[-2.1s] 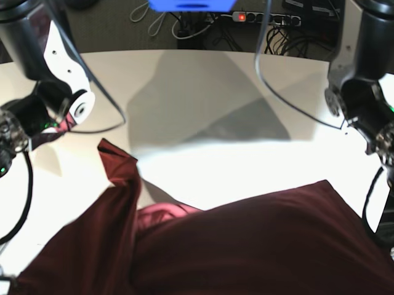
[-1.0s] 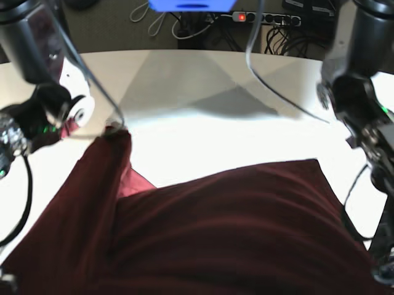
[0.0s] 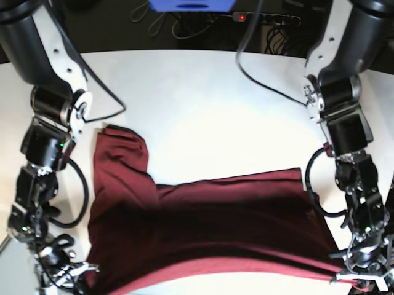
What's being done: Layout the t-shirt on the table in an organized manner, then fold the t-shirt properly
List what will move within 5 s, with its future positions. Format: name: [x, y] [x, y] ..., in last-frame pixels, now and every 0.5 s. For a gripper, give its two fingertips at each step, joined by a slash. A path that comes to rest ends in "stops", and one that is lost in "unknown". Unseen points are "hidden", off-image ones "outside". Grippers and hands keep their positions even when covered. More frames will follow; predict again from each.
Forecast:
robot's left gripper: [364, 288]/[363, 288] [346, 276]/[340, 281] [352, 271]/[342, 278] [344, 187]/[334, 192] [336, 175]/[326, 180] [337, 174]/[327, 179] [341, 170]/[331, 175] [345, 163]/[334, 168] stops
robot's right gripper: outside outside [89, 266]/[72, 264] [114, 197]/[95, 198] [136, 164]/[118, 166] [126, 171]/[125, 171] [119, 225]/[118, 225] [161, 190]/[141, 198] [160, 179]/[138, 186] [153, 181]/[150, 182] [136, 214]/[135, 214]

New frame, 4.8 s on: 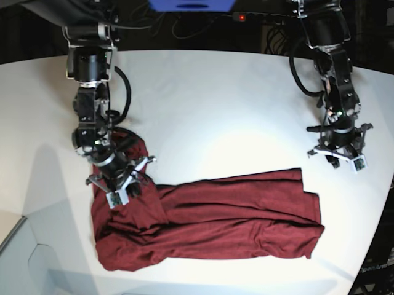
dark red t-shirt: [192, 215] [192, 215] [192, 215] [192, 215] [193, 215] [197, 212] [195, 211] [190, 207] [201, 197] [204, 195] [205, 195]
robot's left gripper: [344, 164]/[334, 169] [344, 163]/[333, 168] [343, 163]/[333, 168] [344, 163]/[333, 168] [343, 163]/[333, 168] [343, 160]/[332, 165] [344, 174]/[334, 180] [288, 197]/[277, 202] [322, 186]/[313, 191] [327, 183]/[317, 188] [327, 183]/[317, 187]
robot's right gripper: [140, 194]/[137, 195] [139, 206]/[135, 207] [142, 188]/[125, 193] [139, 195]/[123, 199] [130, 194]/[129, 195] [128, 233]/[127, 233] [128, 197]/[126, 197] [133, 161]/[131, 161] [141, 151]/[119, 160] [153, 116]/[132, 126] [163, 113]/[143, 123]

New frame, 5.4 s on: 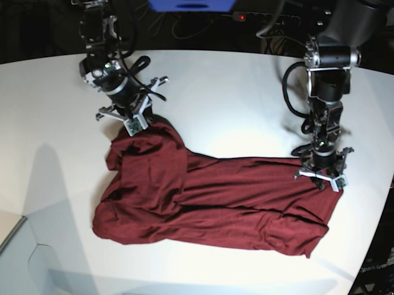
dark red t-shirt: [205, 195] [213, 194] [218, 194] [217, 195] [220, 192] [223, 189] [223, 189] [223, 188] [227, 188] [231, 186] [233, 181]
robot's left gripper: [327, 181]/[318, 185] [329, 175]/[319, 179] [341, 158]/[332, 163] [355, 163]/[345, 168] [353, 155]/[344, 160] [354, 156]/[344, 162] [355, 167]/[345, 172] [354, 167]/[344, 172] [348, 161]/[338, 166] [339, 162]/[329, 166] [342, 155]/[332, 160]
robot's right gripper: [152, 123]/[151, 124] [117, 187]/[115, 188] outside outside outside outside/[119, 294] [141, 191]/[120, 192] [161, 146]/[141, 151] [148, 162]/[146, 162] [240, 118]/[234, 124] [205, 133]/[183, 149]

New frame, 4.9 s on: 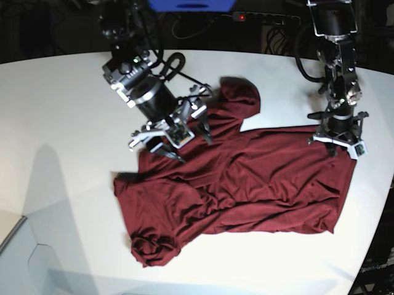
dark red t-shirt: [233, 181] [233, 181] [233, 181] [233, 181] [233, 181] [233, 181] [234, 184] [237, 187] [239, 185] [241, 180] [241, 179]
robot's left gripper: [340, 154]/[330, 159] [347, 155]/[337, 160] [357, 151]/[347, 157] [375, 142]/[367, 149] [379, 139]/[371, 146] [379, 139]/[371, 146] [380, 141]/[372, 148] outside/[391, 156] outside outside [337, 114]/[328, 121]
robot's right gripper: [213, 141]/[191, 158] [209, 93]/[190, 107] [206, 113]/[197, 121] [219, 97]/[218, 98] [220, 96]/[207, 108] [214, 104]/[202, 115] [242, 140]/[241, 141] [270, 212]/[268, 214] [346, 122]/[346, 124] [326, 132]/[326, 134] [303, 146]/[302, 148]

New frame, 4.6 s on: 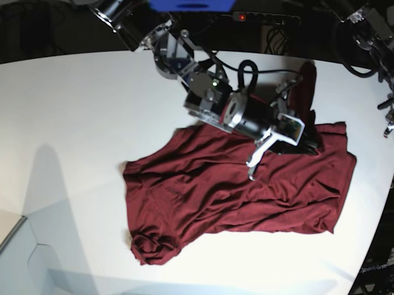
dark red t-shirt: [241, 179] [241, 179] [241, 179] [241, 179] [241, 178] [241, 178] [246, 175] stops
robot's left gripper: outside [306, 107]/[297, 113] [295, 101]/[284, 106] [290, 102]/[279, 105] [271, 101]/[259, 103] [287, 105]/[286, 105] [351, 125]/[351, 125] outside outside/[386, 163] [345, 151]/[335, 157] [343, 150]/[333, 157]
robot's right gripper: [320, 149]/[319, 151] [303, 146]/[303, 147] [305, 143]/[302, 148] [313, 137]/[301, 162] [312, 138]/[300, 162] [308, 137]/[296, 161] [299, 143]/[286, 166] [250, 170]/[234, 187] [190, 164]/[173, 172] [186, 139]/[166, 149] [188, 133]/[167, 143]

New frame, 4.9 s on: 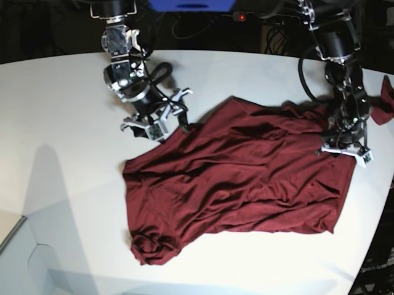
dark red t-shirt: [247, 173] [241, 172] [234, 171] [227, 171] [227, 171] [216, 168] [201, 159] [198, 157] stops
robot's left gripper: [342, 150]/[332, 157] [348, 153]/[338, 159] [360, 173]/[350, 180] [346, 160]/[336, 166] [349, 161]/[338, 167] [349, 162]/[339, 168] [339, 183]/[329, 190] [314, 179]/[303, 185] [313, 218]/[303, 225] [323, 212]/[313, 219] [308, 202]/[297, 207]
robot's right gripper: [187, 133]/[166, 143] [174, 140]/[170, 142] [105, 142]/[103, 143] [69, 131]/[67, 132] [121, 136]/[102, 141] [100, 130]/[84, 133] [77, 131]/[60, 133] [133, 131]/[114, 138] [134, 128]/[116, 135] [128, 128]/[110, 134] [128, 125]/[110, 131]

